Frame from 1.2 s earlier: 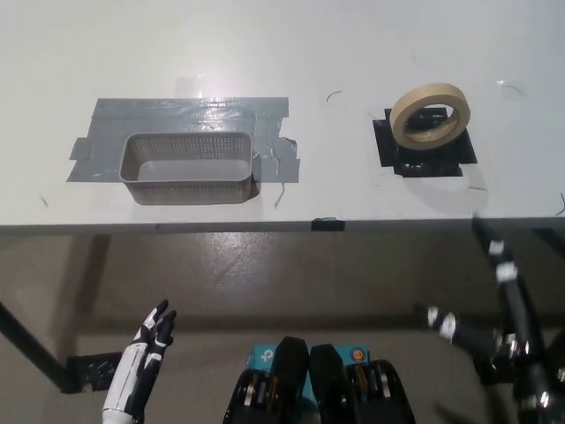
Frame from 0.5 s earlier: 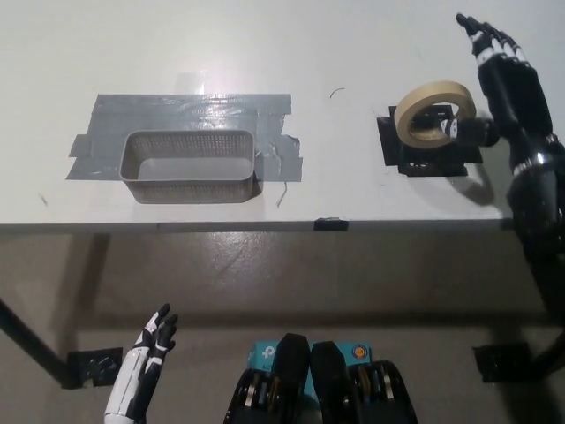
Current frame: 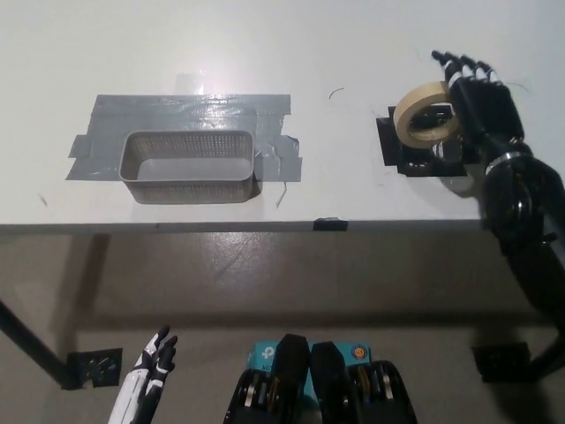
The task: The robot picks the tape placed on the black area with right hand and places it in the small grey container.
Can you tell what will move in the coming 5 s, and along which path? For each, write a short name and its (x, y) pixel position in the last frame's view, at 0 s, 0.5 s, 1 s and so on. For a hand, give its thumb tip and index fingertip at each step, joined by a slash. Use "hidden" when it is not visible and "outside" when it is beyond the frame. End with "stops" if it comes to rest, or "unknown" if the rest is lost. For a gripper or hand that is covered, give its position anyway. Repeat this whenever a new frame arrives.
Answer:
beige masking tape roll: (433, 115) (433, 115) (433, 115) (433, 115) (438, 118) (428, 98) (385, 33) (232, 56) (176, 105) (191, 141) (204, 151)
left robot hand: (175, 337)/(168, 327) (177, 335)/(169, 324) (177, 333)/(169, 323) (178, 333)/(170, 322) (179, 332)/(171, 322) (179, 329)/(171, 318) (179, 324)/(171, 313) (189, 323)/(181, 312) (200, 316)/(192, 305) (207, 305)/(200, 294) (211, 313)/(203, 290)
right robot hand: (417, 148)/(433, 53) (410, 134)/(411, 46) (411, 133)/(406, 54) (424, 133)/(417, 54) (426, 122)/(426, 58) (413, 91)/(421, 60) (371, 22)/(387, 2) (223, 50)/(229, 23) (171, 101)/(168, 67) (190, 142)/(179, 94) (212, 149)/(210, 73)

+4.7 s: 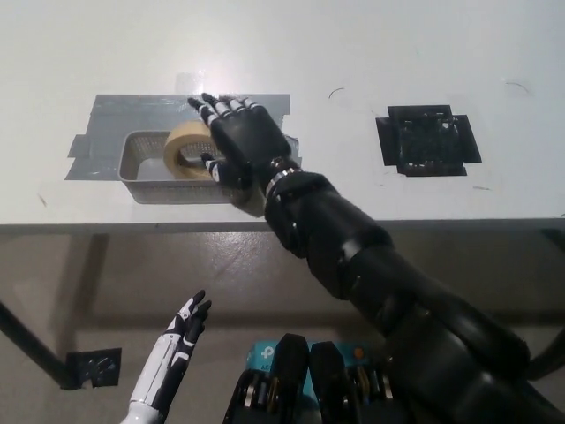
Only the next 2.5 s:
beige masking tape roll: (202, 152) (206, 151) (198, 156) (183, 159) (171, 161) (171, 161)
left robot hand: (210, 301)/(203, 291) (211, 322)/(203, 290) (208, 298)/(201, 282) (209, 270)/(203, 259) (204, 254)/(198, 243) (194, 257)/(187, 246)
right robot hand: (204, 156)/(190, 100) (218, 145)/(224, 55) (316, 126)/(345, 39) (385, 203)/(425, 120) (408, 299)/(448, 219) (398, 316)/(435, 238)

